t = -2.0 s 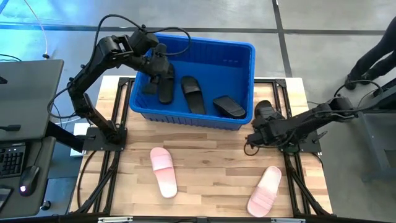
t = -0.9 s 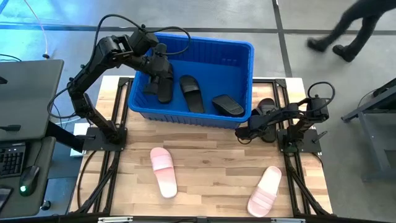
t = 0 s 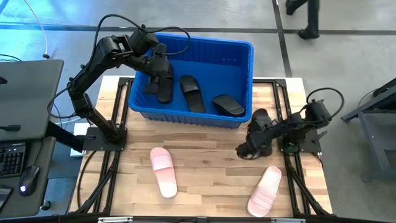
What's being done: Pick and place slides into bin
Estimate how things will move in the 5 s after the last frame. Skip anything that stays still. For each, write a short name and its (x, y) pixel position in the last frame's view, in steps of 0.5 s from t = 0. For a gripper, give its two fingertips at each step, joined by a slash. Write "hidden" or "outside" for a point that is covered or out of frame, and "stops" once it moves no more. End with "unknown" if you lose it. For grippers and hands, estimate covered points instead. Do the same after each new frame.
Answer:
black slide sandal: (262, 132) (243, 154) (237, 128) (231, 101) (218, 78) (201, 82) (196, 86) stops
left gripper: (165, 74)/(164, 78) (165, 74)/(164, 78) (165, 74)/(164, 78) (165, 74)/(164, 78) (165, 74)/(164, 78) (166, 73)/(164, 79) (167, 69)/(163, 81) (167, 68)/(163, 82) (167, 69)/(161, 85) (167, 90)/(159, 106) (166, 111)/(156, 127)
right gripper: (257, 126)/(256, 130) (241, 149)/(238, 152) (235, 124)/(232, 126) (229, 98)/(226, 100) (217, 75)/(214, 78) (198, 77)/(195, 80) (191, 80)/(189, 83) (193, 78)/(185, 86) (197, 82)/(187, 93) (208, 107)/(200, 117) (219, 132)/(214, 141)

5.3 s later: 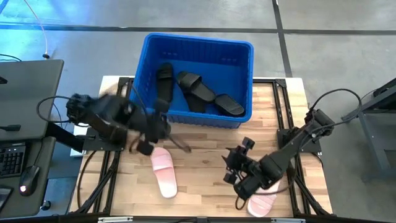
pink slide sandal: (163, 172) (163, 172) (163, 172) (163, 172) (163, 171) (163, 169) (163, 170) (165, 173) (182, 151) (200, 128) (212, 108)
left gripper: (166, 124)/(155, 140) (165, 137)/(155, 152) (164, 150)/(155, 164) (163, 163)/(155, 177) (162, 166)/(158, 173) (159, 165)/(157, 168) (159, 166)/(157, 169) (161, 169)/(159, 172) (180, 146)/(179, 149) (199, 122)/(199, 126) (212, 102)/(212, 106)
right gripper: (226, 147)/(222, 155) (225, 146)/(221, 154) (225, 145)/(221, 153) (225, 144)/(221, 151) (224, 142)/(221, 149) (224, 141)/(221, 148) (224, 141)/(220, 147) (224, 141)/(220, 147) (225, 139)/(221, 146) (226, 138)/(222, 146) (228, 141)/(224, 148)

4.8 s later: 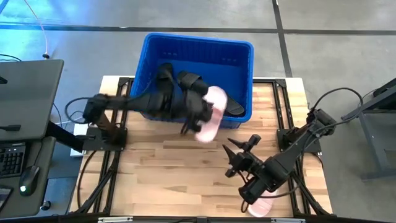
pink slide sandal: (210, 114) (214, 100) (218, 85) stops
left gripper: (211, 108)/(210, 111) (214, 93)/(213, 97) (217, 79)/(217, 82) (218, 80)/(217, 84) (217, 79)/(215, 85) (215, 77)/(213, 87) (214, 75)/(210, 89) (213, 75)/(208, 90) (212, 77)/(207, 93) stops
right gripper: (227, 138)/(223, 145) (230, 146)/(226, 153) (233, 154)/(229, 161) (233, 157)/(229, 164) (239, 164)/(234, 173) (250, 175)/(243, 185) (259, 185)/(251, 197) (263, 189)/(254, 200) stops

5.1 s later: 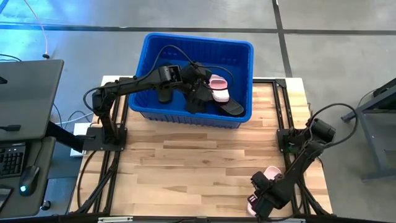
pink slide sandal: (264, 191) (263, 193) (260, 196) (260, 195) (263, 189) (268, 173) (256, 158) stops
right gripper: (265, 189)/(256, 201) (262, 193)/(257, 201) (259, 199)/(255, 203) (258, 200)/(255, 203) (260, 195)/(258, 198) (262, 179)/(259, 182) (248, 160)/(245, 165) (246, 160)/(241, 169) (248, 159)/(242, 171) (245, 160)/(240, 171) (242, 162)/(237, 171)

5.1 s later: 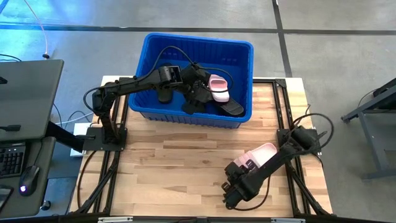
pink slide sandal: (253, 159) (254, 159) (254, 159) (238, 151) (219, 146) (212, 129) (219, 95) (210, 68) (204, 65) stops
left gripper: (212, 80)/(206, 96) (212, 80)/(206, 96) (211, 83)/(204, 99) (198, 95)/(187, 112) (182, 99)/(172, 118) (170, 97)/(165, 116) (167, 96)/(163, 115) (165, 94)/(161, 114) (162, 95)/(158, 115) (160, 96)/(156, 115) (155, 98)/(152, 117)
right gripper: (242, 162)/(237, 171) (242, 164)/(239, 168) (241, 164)/(238, 167) (228, 159)/(225, 162) (214, 161)/(211, 164) (210, 153)/(207, 157) (213, 115)/(210, 117) (204, 72)/(201, 75) (199, 63)/(197, 67) (198, 62)/(193, 68) (199, 71)/(194, 81)

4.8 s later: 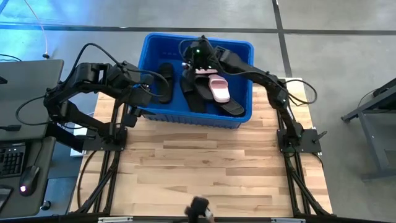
left gripper: (160, 96)/(156, 115) (147, 101)/(146, 120) (119, 102)/(115, 118) (132, 125)/(127, 138) (138, 126)/(135, 137) (145, 128)/(142, 137) (147, 128)/(144, 136) (146, 127)/(144, 136) (146, 128)/(144, 137) (151, 129)/(148, 138) (155, 130)/(153, 139)
right gripper: (199, 61)/(189, 69) (199, 85)/(200, 100) (218, 103)/(221, 118) (222, 118)/(223, 129) (233, 126)/(236, 136) (244, 134)/(248, 143) (247, 137)/(251, 146) (249, 136)/(254, 145) (251, 135)/(255, 144) stops

